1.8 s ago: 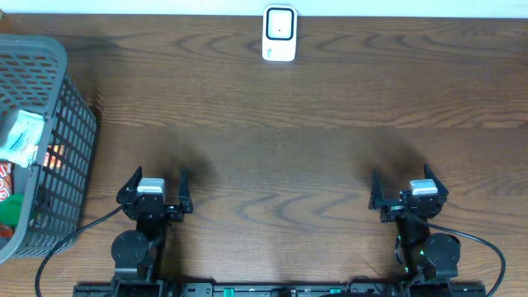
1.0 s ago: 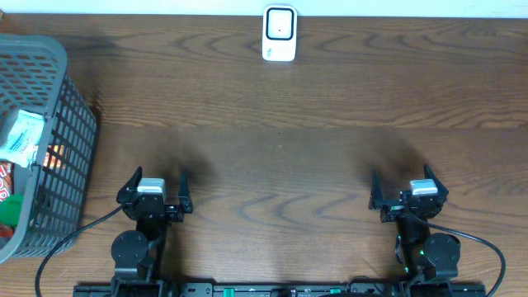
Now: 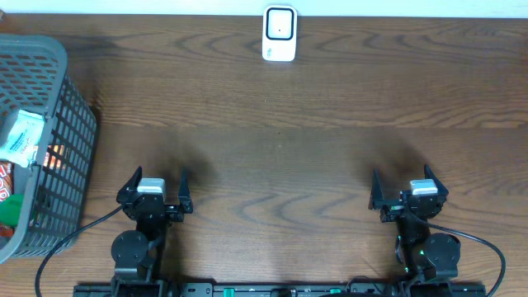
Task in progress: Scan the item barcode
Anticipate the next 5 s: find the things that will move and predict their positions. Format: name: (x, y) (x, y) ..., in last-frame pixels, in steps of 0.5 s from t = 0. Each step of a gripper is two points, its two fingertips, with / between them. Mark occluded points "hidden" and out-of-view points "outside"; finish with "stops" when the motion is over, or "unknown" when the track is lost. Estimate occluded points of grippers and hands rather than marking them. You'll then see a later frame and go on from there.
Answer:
green-lidded jar: (11, 211) (11, 211) (11, 211) (11, 211) (11, 211) (11, 211) hidden hidden hidden hidden (35, 219)
robot's left gripper: (142, 168)/(183, 170) (142, 168)/(183, 170) (144, 168)/(184, 169) (160, 145)/(199, 152) (129, 92)/(173, 89) outside outside/(4, 178) outside/(6, 193) outside/(9, 190) outside/(7, 191) (8, 244)/(20, 201)

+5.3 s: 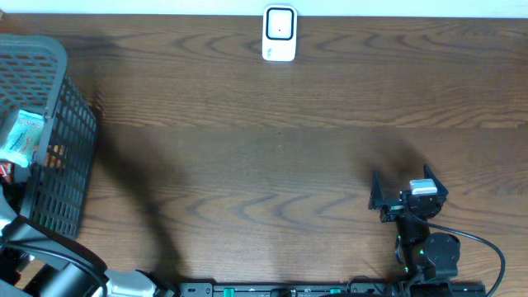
robot's left gripper: (21, 248)/(34, 206) (47, 252)/(55, 221) outside (39, 75)/(50, 40) (222, 111)/(251, 97) (251, 158)/(269, 140) (241, 134)/(269, 107) outside outside/(5, 135) (35, 174)/(43, 136) (56, 173)/(64, 139)

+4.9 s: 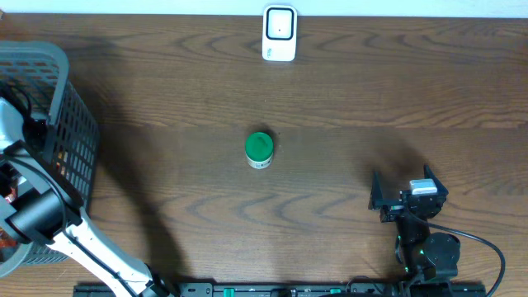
small orange box: (49, 163) (34, 165) hidden (45, 174) (42, 171) (41, 171) (41, 171) (41, 171) hidden (286, 101) (313, 142)
robot's left gripper: (54, 174)/(62, 138) (46, 174)/(51, 152) outside (44, 112)/(59, 67) outside (6, 174)/(22, 134) (32, 185)/(50, 152) (41, 183)/(49, 169) outside (242, 78)/(264, 70) (312, 140)/(325, 127)

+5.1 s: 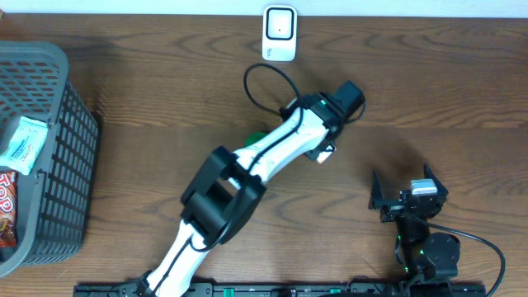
light teal wipes packet: (23, 145) (23, 145) (23, 145) (23, 145) (25, 144) (28, 143) (32, 141) (37, 128) (41, 70) (51, 26) (91, 63)
red candy bar: (6, 209) (6, 209) (6, 209) (6, 209) hidden hidden hidden (16, 202) hidden hidden hidden
robot's left gripper: (311, 146)/(324, 133) (307, 149)/(331, 123) (138, 6)/outside outside (14, 169)/(17, 126) (35, 178)/(38, 139) (24, 173)/(26, 135) (35, 141)/(35, 139) outside (71, 28)/(72, 28) (183, 114)/(185, 113)

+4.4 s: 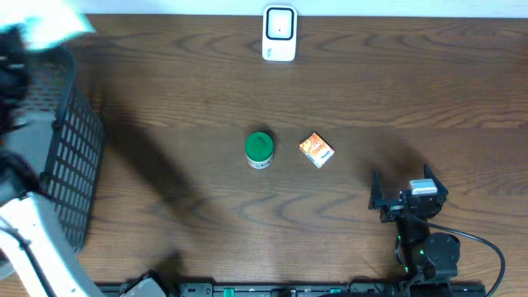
light teal wipes packet: (45, 21) (86, 58) (127, 95) (165, 127) (193, 143) (200, 172) (208, 178) (229, 181) (233, 186) hidden (233, 186)
robot's left gripper: (31, 27)/(32, 26) (190, 105)/(193, 104) (137, 123)/(140, 121) (168, 125)/(170, 125) (193, 140)/(195, 140) (199, 169)/(202, 170) (208, 173)/(219, 176) (231, 177)/(245, 180) (244, 182)/(268, 189) (174, 138)/(225, 134) outside/(16, 122)

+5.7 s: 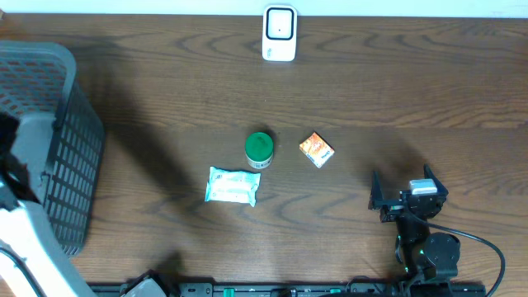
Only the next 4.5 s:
red candy bar: hidden (16, 202) (16, 202) hidden (30, 126) (178, 63) (312, 117) (321, 152) (331, 134) (323, 168)
robot's left gripper: outside outside/(9, 154) outside/(35, 174) (19, 187)/(21, 185) outside (219, 57)/(221, 56) (328, 114)/(329, 114) (332, 144)/(340, 135) (343, 123)/(346, 125) (344, 116)/(347, 128)

